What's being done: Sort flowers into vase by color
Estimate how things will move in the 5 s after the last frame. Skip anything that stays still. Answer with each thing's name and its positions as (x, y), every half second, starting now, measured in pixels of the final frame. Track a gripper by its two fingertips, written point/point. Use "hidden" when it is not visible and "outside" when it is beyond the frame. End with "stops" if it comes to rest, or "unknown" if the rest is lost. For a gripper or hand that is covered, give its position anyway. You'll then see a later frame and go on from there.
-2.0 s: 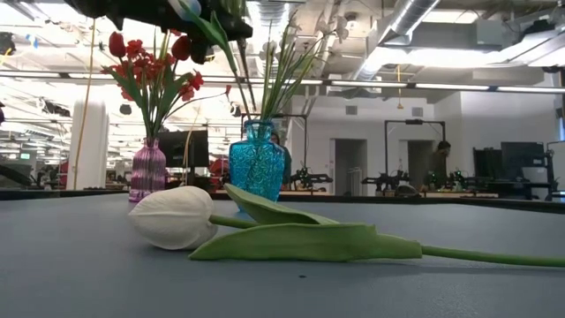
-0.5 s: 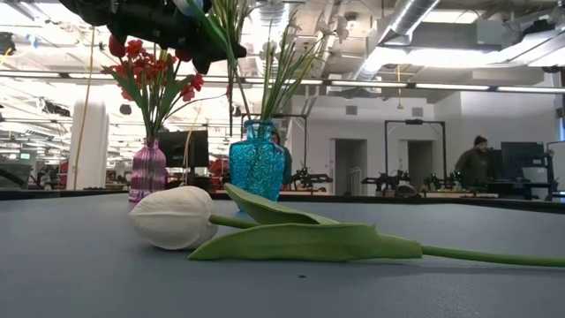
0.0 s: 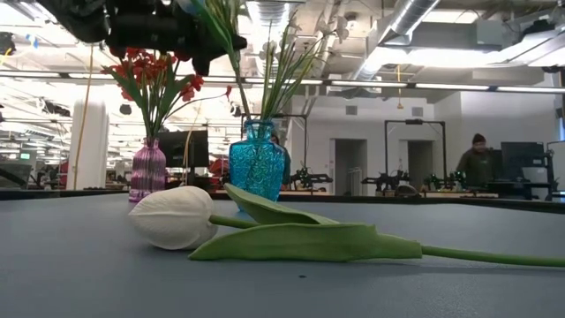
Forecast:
sprig of small white flowers: (229, 26) (228, 25) (231, 32) (235, 42) (242, 55) (245, 64) (247, 69) (245, 73) (241, 77) (236, 79) (234, 79)
robot's left gripper: (246, 43)/(246, 43) (245, 33)/(245, 33) (246, 39)/(246, 39) (253, 54)/(253, 54) (259, 72)/(259, 72) (257, 81)/(257, 81) (262, 86)/(262, 85) (259, 96)/(260, 89) (251, 99)/(251, 91) (231, 101)/(231, 89) (203, 93)/(202, 83)

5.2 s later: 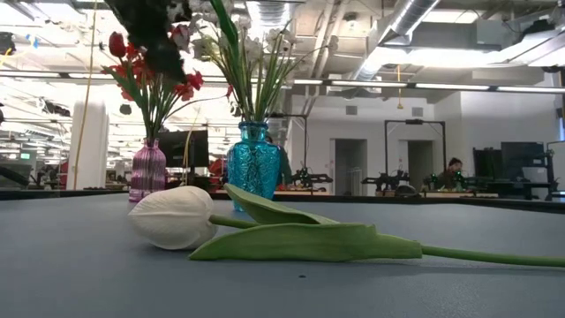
white tulip with green leaves: (300, 233) (300, 233) (300, 233) (300, 233) (300, 233) (300, 233) (300, 233) (305, 232) (343, 185) (400, 13) (331, 6)
robot's left gripper: (189, 82)/(185, 69) (138, 50)/(122, 20) (126, 21)/outside (135, 28)/outside (135, 27)/outside (141, 24)/outside (141, 24)/outside (141, 24)/outside (142, 25)/outside (158, 9)/outside (168, 16)/outside
robot's right gripper: outside outside (359, 22)/(349, 56) (526, 227)/(473, 236) outside/(548, 290) (471, 146)/(446, 161) (476, 248)/(448, 245) outside/(505, 314) (469, 187)/(469, 187) outside outside

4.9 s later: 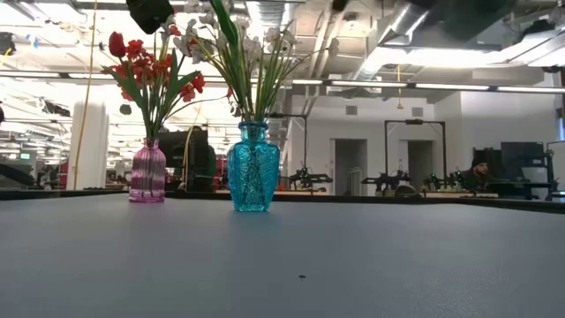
white tulip with green leaves: (339, 4) (299, 14) (266, 21) (262, 18) (259, 20) (256, 24) (252, 35) (247, 46) stops
robot's left gripper: (166, 12)/outside (173, 27)/outside (183, 21)/outside (184, 19)/outside (184, 19)/outside (184, 19)/outside (183, 17)/outside outside outside outside (152, 48)/(141, 20)
robot's right gripper: outside outside outside (261, 16)/(261, 16) (254, 39)/(254, 39) (252, 50)/(253, 53) (253, 62)/(255, 71) (304, 46)/(302, 63) outside outside (366, 37)/(366, 37)

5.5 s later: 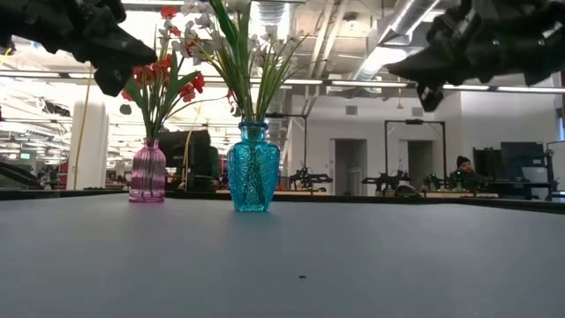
robot's left gripper: (155, 58)/(155, 57) (160, 62)/(160, 62) (161, 68)/(161, 68) (153, 78)/(153, 78) (152, 90)/(152, 90) (149, 106)/(149, 106) (146, 113)/(146, 113) stops
robot's right gripper: (386, 66)/(386, 67) (404, 76)/(404, 76) (408, 75)/(408, 75) (414, 79)/(414, 80) (417, 114)/(417, 115) (419, 143)/(419, 144) stops

